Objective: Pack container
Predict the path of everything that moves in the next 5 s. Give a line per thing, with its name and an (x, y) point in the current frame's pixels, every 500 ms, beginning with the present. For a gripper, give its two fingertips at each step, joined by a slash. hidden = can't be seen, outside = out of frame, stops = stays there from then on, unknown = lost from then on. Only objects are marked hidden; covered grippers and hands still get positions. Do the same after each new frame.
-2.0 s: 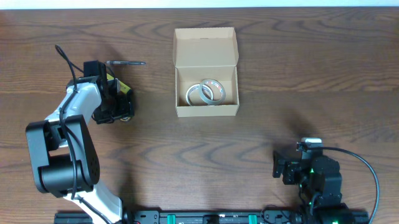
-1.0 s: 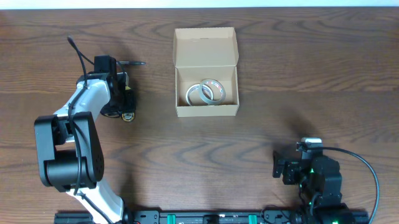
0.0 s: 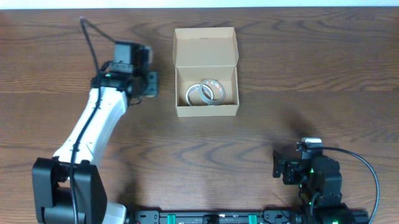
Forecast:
black and yellow correction tape dispenser: (150, 86) hidden hidden (212, 88) (213, 90) (218, 91) (223, 92) stops
robot's left gripper: (146, 80)/(156, 81) (183, 56)/(193, 59) (207, 73)/(216, 76) (209, 83)/(218, 85) (209, 84)/(218, 86) (208, 84)/(219, 86) (205, 83)/(223, 86) (191, 70)/(214, 72) (123, 82)/(148, 65) (103, 102)/(116, 76) (106, 87)/(120, 63)

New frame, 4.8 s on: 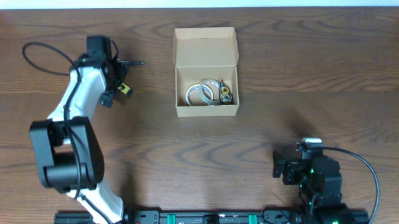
robot's left gripper: (107, 97)/(119, 72) (111, 94)/(124, 71) (112, 100)/(125, 78) (115, 102)/(125, 85) (117, 100)/(124, 88) (122, 98)/(125, 93) (127, 96)/(130, 92) (138, 73)/(142, 69) (185, 77)/(190, 74) (207, 87)/(212, 85) (214, 88)/(218, 86)

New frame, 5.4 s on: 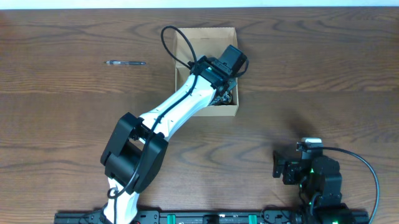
robot's left gripper: (215, 89)/(219, 86) (211, 94)/(214, 90) (211, 96)/(214, 90) (208, 98)/(216, 87) (206, 94)/(214, 80) (175, 71)/(186, 50) (114, 70)/(115, 41) (117, 68)/(120, 42) (124, 77)/(128, 53) (126, 79)/(129, 60) (122, 73)/(124, 55)

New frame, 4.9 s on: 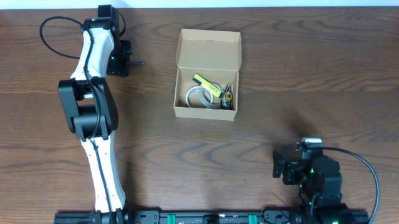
dark pen: (125, 62) (125, 64) (125, 66) (127, 71) (133, 61) (159, 50) (195, 65) (204, 81) (206, 88) stops
robot's left gripper: (123, 75)/(125, 57) (124, 72)/(126, 57) (125, 73)/(126, 66) (126, 71)/(126, 71) (128, 59)/(129, 59) (160, 46)/(161, 46) (194, 62)/(195, 62) (202, 81)/(203, 80) (204, 89)/(205, 88) (201, 93)/(208, 84) (196, 97)/(213, 75)

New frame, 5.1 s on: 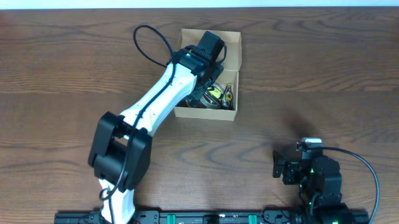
robot's left gripper: (196, 94)/(213, 72) (175, 84)/(195, 59) (114, 82)/(137, 54) (88, 89)/(110, 58) (87, 88)/(111, 58) (86, 74)/(116, 49) (75, 61)/(102, 33) (98, 26)/(110, 14) (107, 23)/(107, 22) (127, 34)/(127, 34) (153, 46)/(153, 46)
robot's right gripper: (275, 152)/(306, 152) (275, 152)/(306, 152) (275, 152)/(306, 152) (275, 152)/(306, 152) (271, 149)/(301, 148) (272, 112)/(305, 108) (260, 57)/(290, 47) (268, 43)/(293, 41) (283, 50)/(283, 50) (266, 54)/(266, 54) (251, 52)/(251, 52)

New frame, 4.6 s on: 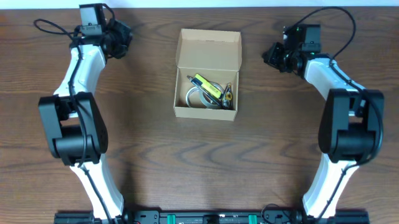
black and yellow correction tape dispenser: (228, 98) (228, 98) (228, 98) (228, 98) (228, 97) (228, 95) (227, 94) (226, 93) (225, 92) (223, 91) hidden
cardboard box with hinged lid: (208, 75) (208, 75) (208, 75) (208, 73) (208, 70) (206, 70) (204, 75) (203, 78) (203, 81) (205, 89) (207, 96)
white tape roll: (199, 98) (199, 98) (199, 98) (199, 98) (199, 99) (199, 100) (200, 104) (201, 105) (201, 106) (201, 106) hidden
robot's left gripper: (133, 36)/(133, 35) (157, 48)/(157, 48) (173, 51)/(174, 50) (182, 49)/(182, 49) (182, 46)/(182, 46) (180, 50)/(180, 50) (173, 47)/(173, 47) (173, 46)/(174, 46) (179, 51)/(179, 51) (197, 66)/(197, 66) (197, 74)/(197, 74)
robot's right gripper: (263, 55)/(263, 55) (247, 52)/(247, 52) (240, 52)/(240, 52) (240, 48)/(240, 48) (238, 38)/(238, 38) (234, 34)/(234, 34) (224, 43)/(224, 43) (227, 41)/(227, 41) (230, 47)/(230, 47) (235, 47)/(235, 47) (216, 64)/(216, 64)

